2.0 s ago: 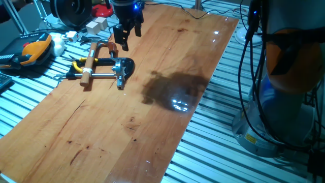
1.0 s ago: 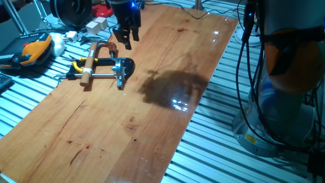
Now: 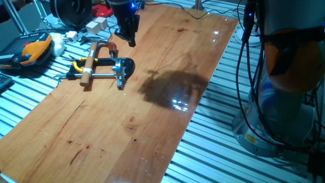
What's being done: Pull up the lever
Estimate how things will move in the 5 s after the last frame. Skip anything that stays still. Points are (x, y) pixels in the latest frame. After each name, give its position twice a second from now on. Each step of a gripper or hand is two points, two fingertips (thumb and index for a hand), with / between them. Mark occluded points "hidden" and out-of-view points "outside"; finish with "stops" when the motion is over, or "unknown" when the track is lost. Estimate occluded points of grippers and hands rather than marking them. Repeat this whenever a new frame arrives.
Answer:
gripper: (132, 45)/(132, 45) (130, 47)/(130, 47) (128, 48)/(128, 48) (126, 49)/(126, 49) (122, 49)/(122, 49) (121, 45)/(121, 45) stops

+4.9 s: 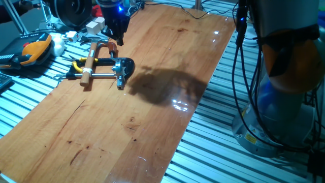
gripper: (120, 44)/(120, 44) (113, 40)/(113, 40) (111, 35)/(111, 35) (110, 32)/(110, 32) (111, 33)/(111, 33) (114, 37)/(114, 37) (114, 38)/(114, 38) (114, 38)/(114, 38) (114, 38)/(114, 38) (113, 38)/(113, 38) (115, 40)/(115, 40)

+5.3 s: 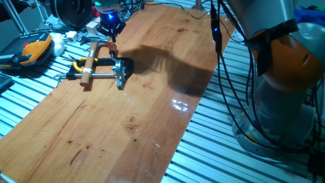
gripper: (114, 41)/(114, 41) (110, 39)/(114, 39) (104, 39)/(114, 38) (105, 40)/(115, 39) (105, 42)/(115, 41) (105, 42)/(116, 41) (105, 41)/(116, 40) (105, 43)/(115, 42) (105, 45)/(115, 44) (106, 47)/(116, 46) (106, 48)/(116, 47)

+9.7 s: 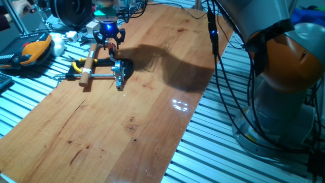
metal lever with brown handle: (112, 52) (112, 52) (112, 52) (112, 52) (112, 52) (113, 52) (113, 52) (112, 51) (110, 50) (108, 48) (107, 46)
human hand: (28, 10)/(34, 8) (29, 11)/(35, 9) (29, 12)/(35, 10) (30, 13)/(35, 11) (30, 13)/(36, 11) (30, 13)/(36, 11) (30, 13)/(35, 11) (29, 11)/(34, 9) (26, 8)/(31, 6) (23, 6)/(28, 3) (21, 4)/(26, 2)
gripper: (104, 48)/(117, 48) (106, 50)/(116, 49) (106, 51)/(116, 50) (106, 52)/(116, 51) (107, 52)/(117, 52) (108, 53)/(115, 53) (109, 52)/(115, 52) (108, 50)/(115, 50) (105, 47)/(112, 46) (103, 43)/(110, 42) (101, 41)/(108, 41)

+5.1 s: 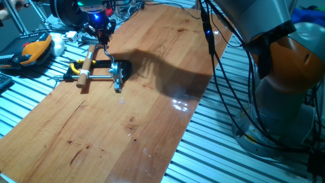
gripper: (100, 41)/(107, 40) (99, 40)/(106, 39) (100, 41)/(107, 40) (100, 41)/(107, 40) (100, 42)/(107, 41) (98, 41)/(110, 39) (94, 35)/(110, 33) (96, 28)/(107, 27) (102, 24)/(105, 24) (106, 19)/(106, 19) (108, 22)/(108, 22)

